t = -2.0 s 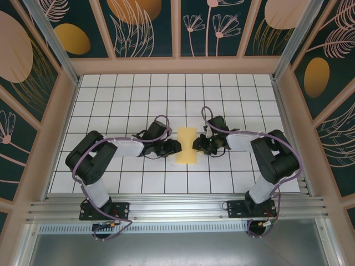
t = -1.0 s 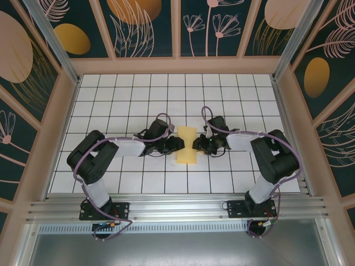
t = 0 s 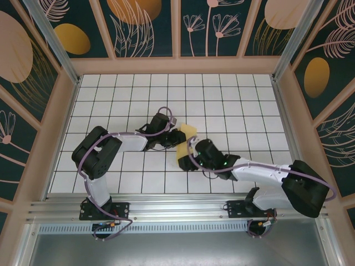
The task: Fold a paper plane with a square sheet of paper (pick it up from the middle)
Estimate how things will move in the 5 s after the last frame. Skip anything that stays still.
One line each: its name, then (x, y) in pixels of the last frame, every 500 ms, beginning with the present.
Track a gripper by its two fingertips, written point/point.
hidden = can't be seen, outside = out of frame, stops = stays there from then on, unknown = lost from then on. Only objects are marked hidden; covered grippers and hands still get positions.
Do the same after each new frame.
yellow folded paper: (186, 144) (187, 145) (187, 145) (185, 140) (181, 138) (180, 141) (181, 145) stops
robot's left gripper: (184, 141)/(186, 139) (184, 140)/(187, 139) (184, 141)/(186, 139) (170, 132)/(176, 129) (155, 133)/(160, 130) (164, 142)/(167, 140) (169, 150)/(170, 150) (172, 155)/(172, 155) stops
robot's right gripper: (180, 160)/(190, 156) (179, 162)/(188, 155) (184, 155)/(185, 154) (180, 149)/(180, 149) (180, 140)/(181, 140) (177, 148)/(177, 148) (176, 151)/(176, 151) (177, 153)/(177, 153) (183, 154)/(183, 154) (186, 149)/(186, 149) (189, 149)/(189, 149)

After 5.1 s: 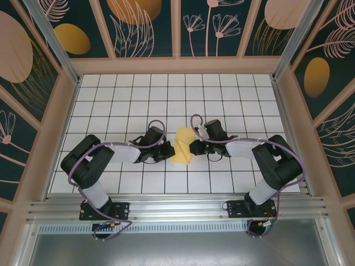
robot's left gripper: (174, 153)/(174, 153) (174, 153)/(174, 153) (174, 153)/(174, 153) (174, 153)/(174, 153) (173, 153)/(174, 153) (171, 147)/(175, 145) (181, 137)/(184, 135) (181, 140)/(184, 139) (178, 145)/(181, 144) stops
robot's right gripper: (190, 149)/(190, 149) (188, 148)/(188, 148) (189, 146)/(189, 146) (189, 148)/(190, 148) (189, 148)/(189, 148) (188, 147)/(189, 147) (188, 147)/(189, 147) (188, 147)/(189, 147) (187, 148)/(189, 147) (189, 140)/(192, 140) (184, 150)/(185, 150)

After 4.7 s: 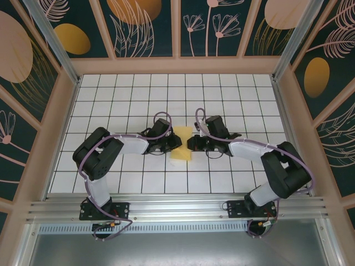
robot's right gripper: (187, 145)/(188, 145) (184, 153)/(185, 153) (185, 155)/(186, 155) (186, 157)/(187, 158) (187, 159)/(189, 159) (188, 161)/(190, 161) (191, 164)/(193, 164) (184, 153)/(186, 153) (181, 152)/(183, 152) (182, 154)/(184, 155) (186, 157)/(187, 157)

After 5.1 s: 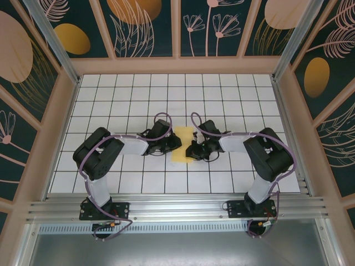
robot's left gripper: (179, 145)/(180, 144) (179, 145)/(180, 144) (179, 145)/(181, 144) (179, 145)/(182, 143) (185, 143)/(186, 143) (186, 149)/(186, 149) (184, 150)/(185, 150) (181, 148)/(183, 148) (177, 144)/(179, 144) (171, 139)/(173, 139) (171, 134)/(173, 134)

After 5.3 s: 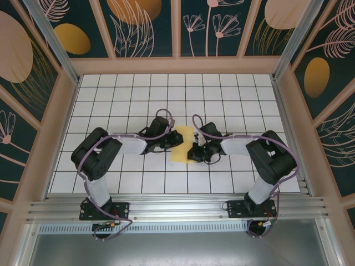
robot's left gripper: (181, 140)/(183, 140) (180, 143)/(182, 142) (179, 141)/(181, 141) (179, 141)/(181, 140) (179, 141)/(181, 140) (179, 141)/(181, 140) (177, 139)/(182, 137) (178, 139)/(181, 138) (176, 140)/(179, 139) (171, 136)/(174, 135) (174, 131)/(176, 130)
robot's right gripper: (188, 159)/(189, 159) (188, 159)/(189, 159) (189, 159)/(189, 159) (184, 156)/(184, 156) (187, 161)/(188, 161) (182, 151)/(183, 151) (184, 155)/(184, 156) (184, 156)/(184, 156) (184, 156)/(184, 156) (184, 156)/(184, 156) (183, 149)/(187, 150)

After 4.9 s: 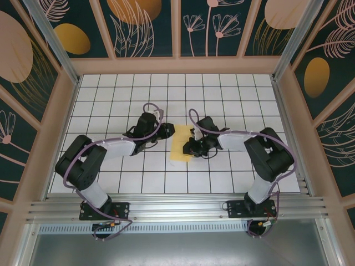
yellow folded paper: (182, 143) (181, 143) (181, 143) (181, 143) (181, 143) (181, 142) (185, 138) (199, 127) (190, 140) (185, 145) (184, 145)
robot's left gripper: (171, 129)/(174, 128) (177, 140)/(180, 139) (177, 143)/(179, 142) (176, 144)/(178, 144) (176, 144)/(179, 144) (176, 144)/(178, 143) (170, 134)/(173, 133) (157, 133)/(162, 132) (138, 137)/(144, 134) (145, 140)/(151, 137) (177, 135)/(180, 134)
robot's right gripper: (183, 153)/(186, 154) (188, 144)/(194, 147) (188, 147)/(193, 150) (187, 147)/(192, 150) (186, 147)/(190, 149) (184, 145)/(187, 147) (187, 144)/(187, 144) (205, 128)/(205, 128) (192, 147)/(193, 147) (172, 145)/(182, 145) (196, 147)/(203, 151)

